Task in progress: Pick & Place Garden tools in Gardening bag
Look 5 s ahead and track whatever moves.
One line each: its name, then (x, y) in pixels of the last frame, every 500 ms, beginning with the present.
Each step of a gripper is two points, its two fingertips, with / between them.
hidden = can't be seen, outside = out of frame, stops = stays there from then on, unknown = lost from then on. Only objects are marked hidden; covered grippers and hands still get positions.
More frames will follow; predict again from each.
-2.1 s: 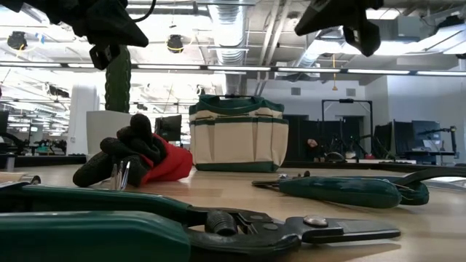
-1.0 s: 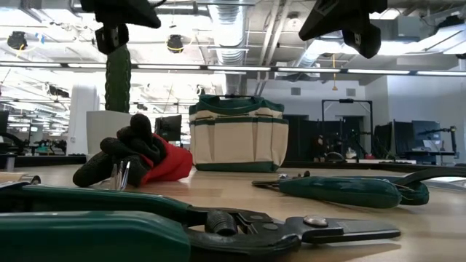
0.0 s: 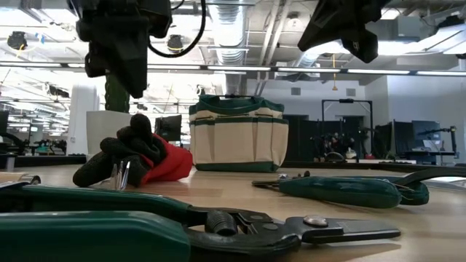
red and black gardening gloves: (136, 155) (136, 155) (136, 155) (142, 156) (148, 157) (157, 138) (170, 89) (183, 39) (194, 25) (210, 27) (233, 56)
robot's left gripper: (142, 96)/(144, 89) (148, 100)/(156, 89) (144, 130)/(150, 125) (145, 151)/(152, 149) (157, 145)/(163, 143) (159, 144)/(160, 144) (161, 120)/(161, 120) (174, 28)/(174, 28) outside (195, 13)/(195, 12) (226, 44)/(226, 44)
robot's right gripper: (299, 48)/(300, 48) (301, 49)/(301, 49) (301, 49)/(301, 49) (301, 49)/(301, 49) (301, 49)/(301, 49) (301, 49)/(301, 49) (301, 49)/(301, 49) (301, 49)/(301, 49) (300, 50)/(300, 50) (298, 48)/(298, 48) (304, 37)/(304, 37)

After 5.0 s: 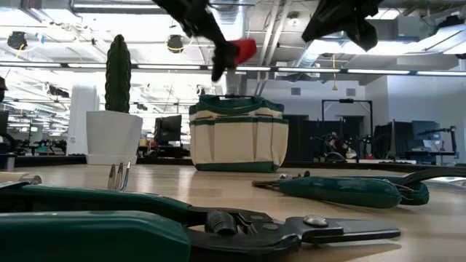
red and black gardening gloves: (233, 56) (242, 82) (242, 82) hidden hidden hidden hidden hidden hidden hidden hidden
robot's left gripper: (226, 44)/(226, 44) (238, 71)/(238, 71) (239, 70)/(239, 70) (225, 103)/(225, 103) (230, 101)/(230, 101) (232, 99)/(231, 101) (233, 96)/(231, 101) (236, 92)/(234, 98) (220, 15)/(221, 13) outside outside
robot's right gripper: (304, 37)/(304, 37) (312, 19)/(312, 19) (307, 26)/(307, 26) (307, 27)/(307, 27) (307, 28)/(307, 28) (309, 31)/(309, 31) (309, 31)/(309, 31) (311, 33)/(311, 33) (309, 39)/(309, 39) stops

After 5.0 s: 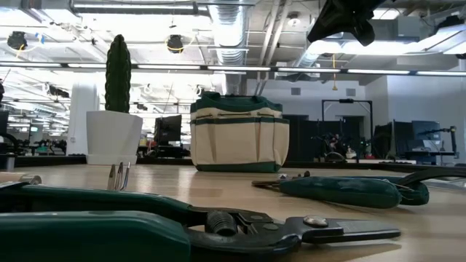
robot's right gripper: (308, 39)/(308, 39) (308, 36)/(308, 37) (304, 12)/(304, 13) (305, 1)/(305, 1) (345, 53)/(345, 53) (442, 74)/(442, 74) outside outside outside outside outside

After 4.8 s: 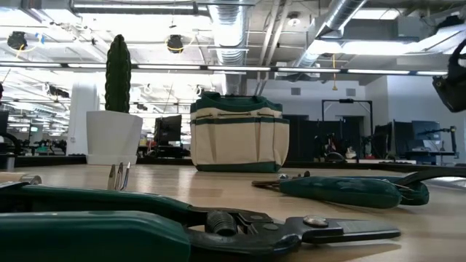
wooden-handled trowel: (456, 182) (455, 181) (455, 180) (454, 179) (454, 176) (448, 154) (418, 114) (360, 81) (319, 60) (309, 58) (292, 47)
robot's left gripper: outside outside outside outside outside outside outside outside outside outside (208, 10)/(210, 2)
robot's right gripper: outside outside outside outside outside outside (454, 102)/(456, 105) (356, 73)/(358, 77) (327, 63)/(330, 66) (317, 64)/(319, 66) (303, 58)/(306, 61)

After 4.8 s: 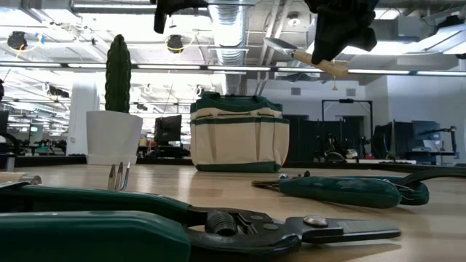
wooden-handled trowel: (304, 57) (275, 32) (259, 12) (251, 12) (246, 14) (243, 17) stops
robot's left gripper: (208, 2)/outside (203, 1)/outside outside outside outside (226, 4)/outside (232, 13)/outside (234, 10)/outside (235, 11)/outside (236, 2)/(236, 2) (237, 1)/(237, 1)
robot's right gripper: (314, 64)/(316, 66) (278, 38)/(281, 41) (260, 21)/(263, 25) (253, 18)/(256, 22) (247, 33)/(250, 36) (245, 30)/(248, 33) (243, 28)/(247, 32) (244, 28)/(247, 32) (244, 29)/(247, 32) (244, 29)/(247, 33) (240, 17)/(248, 32)

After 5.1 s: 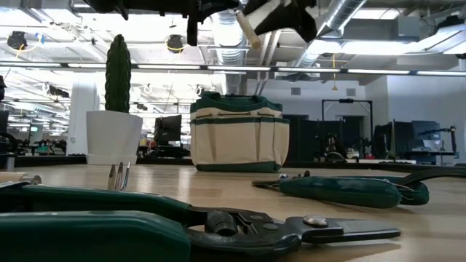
wooden-handled trowel: (240, 15) (239, 12) (238, 9) (236, 7) (234, 5) (232, 3) (239, 3) (245, 3) (251, 3) (260, 6) (291, 20)
robot's left gripper: (237, 1)/(237, 1) outside outside outside outside outside outside outside outside outside outside
robot's right gripper: (244, 14)/(253, 32) (299, 14)/(305, 27) (309, 17)/(309, 17) outside outside outside outside outside outside outside (285, 22)/(285, 22)

